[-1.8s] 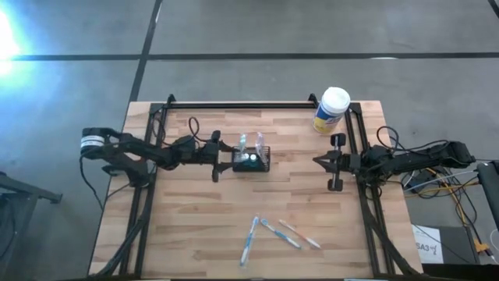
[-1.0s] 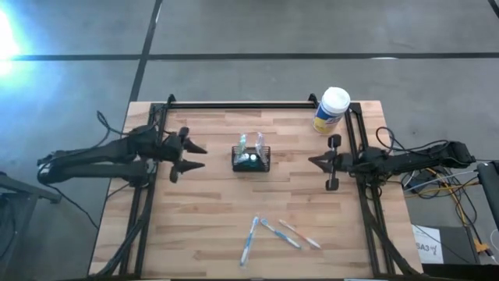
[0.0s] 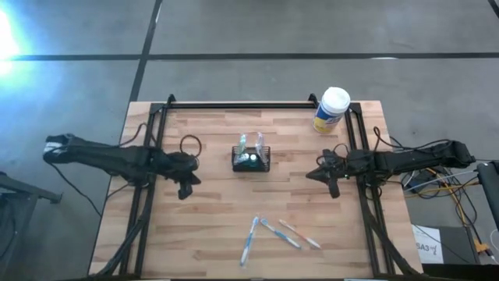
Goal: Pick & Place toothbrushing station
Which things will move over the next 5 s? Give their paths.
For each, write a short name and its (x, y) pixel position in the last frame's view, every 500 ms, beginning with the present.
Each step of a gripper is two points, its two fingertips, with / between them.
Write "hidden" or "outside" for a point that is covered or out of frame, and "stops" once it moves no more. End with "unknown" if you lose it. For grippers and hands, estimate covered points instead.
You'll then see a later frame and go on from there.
white and blue toothbrush: (249, 241) (249, 241) (249, 241) (249, 241) (249, 241) (244, 239) (225, 227) (217, 212) (224, 191) (226, 160) (233, 149)
robot's left gripper: (200, 182)/(200, 182) (207, 200)/(207, 200) (226, 215)/(226, 217) (253, 225)/(257, 235) (251, 223)/(259, 234) (236, 221)/(242, 234) (222, 228)/(222, 229) (226, 219)/(226, 220) (231, 186)/(231, 186) (227, 154)/(227, 154) (235, 142)/(235, 142)
robot's right gripper: (306, 177)/(306, 176) (306, 171)/(306, 171) (306, 166)/(306, 166) (306, 166)/(306, 166) (306, 168)/(306, 168) (305, 165)/(305, 165) (302, 165)/(302, 165) stops

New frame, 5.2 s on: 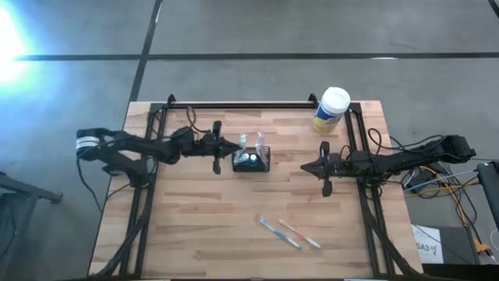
robot's left gripper: (242, 145)/(242, 145) (248, 151)/(248, 151) (247, 143)/(248, 153) (241, 134)/(241, 152) (217, 138)/(214, 155) (201, 165)/(201, 165) (200, 180)/(200, 180) (209, 178)/(209, 178) (211, 174)/(211, 174) (207, 175)/(207, 177) (206, 181)/(205, 183)
robot's right gripper: (301, 167)/(301, 167) (304, 178)/(303, 178) (302, 177)/(302, 177) (301, 177)/(301, 177) (301, 178)/(301, 178) (300, 174)/(300, 174) (301, 184)/(301, 184) (289, 197)/(289, 197) (292, 208)/(292, 208) (304, 225)/(304, 223) (293, 232)/(298, 222)

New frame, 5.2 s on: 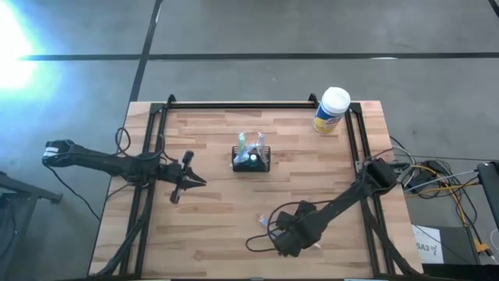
orange and white toothbrush: (299, 234) (299, 233) (290, 216) (281, 199) (274, 181) (274, 154) (264, 150) stops
robot's right gripper: (292, 233)/(297, 222) (294, 232)/(297, 223) (294, 225)/(295, 224) (279, 204)/(279, 204) (273, 177)/(273, 177) (276, 148)/(276, 148) (262, 147)/(262, 147) (262, 147)/(262, 147) (263, 150)/(263, 149) (271, 150)/(273, 142) (300, 167)/(300, 159)

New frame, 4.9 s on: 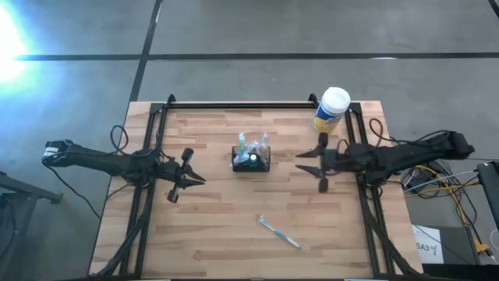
teal and white toothbrush: (281, 233) (281, 233) (281, 233) (281, 233) (281, 233) (281, 233) (281, 233) (281, 233) (282, 227) (281, 220) (296, 211)
robot's right gripper: (295, 165)/(295, 157) (313, 166)/(313, 166) (317, 169)/(317, 169) (314, 167)/(314, 167) (301, 181)/(301, 181) (281, 211)/(281, 210) (269, 234)/(273, 223) (274, 234)/(278, 223) (278, 228)/(279, 224) (277, 219)/(277, 219) (287, 217)/(287, 217)

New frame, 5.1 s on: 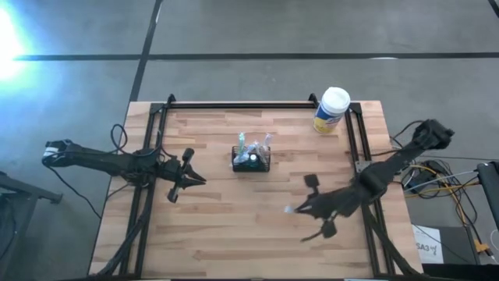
teal and white toothbrush: (299, 209) (312, 199) (317, 195) (317, 188) (312, 178) (294, 167) (271, 156) (262, 153) stops
robot's right gripper: (293, 213)/(293, 213) (310, 197)/(310, 197) (319, 199)/(318, 199) (319, 198)/(319, 198) (316, 178)/(316, 178) (297, 172)/(297, 172) (268, 153)/(268, 153) (264, 151)/(264, 151) (262, 156)/(262, 156) (262, 158)/(262, 158) (261, 160)/(261, 160)

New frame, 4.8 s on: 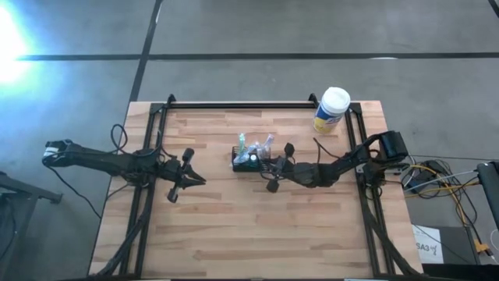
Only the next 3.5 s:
robot's left gripper: (205, 180)/(204, 183) (205, 180)/(204, 183) (205, 180)/(204, 183) (194, 161)/(194, 161) (186, 157)/(186, 157) (190, 157)/(190, 157) stops
robot's right gripper: (261, 160)/(261, 160) (260, 161)/(261, 160) (260, 163)/(262, 158) (276, 181)/(276, 176) (303, 174)/(303, 174) (313, 165)/(313, 165) (320, 160)/(320, 160) (317, 158)/(317, 158)

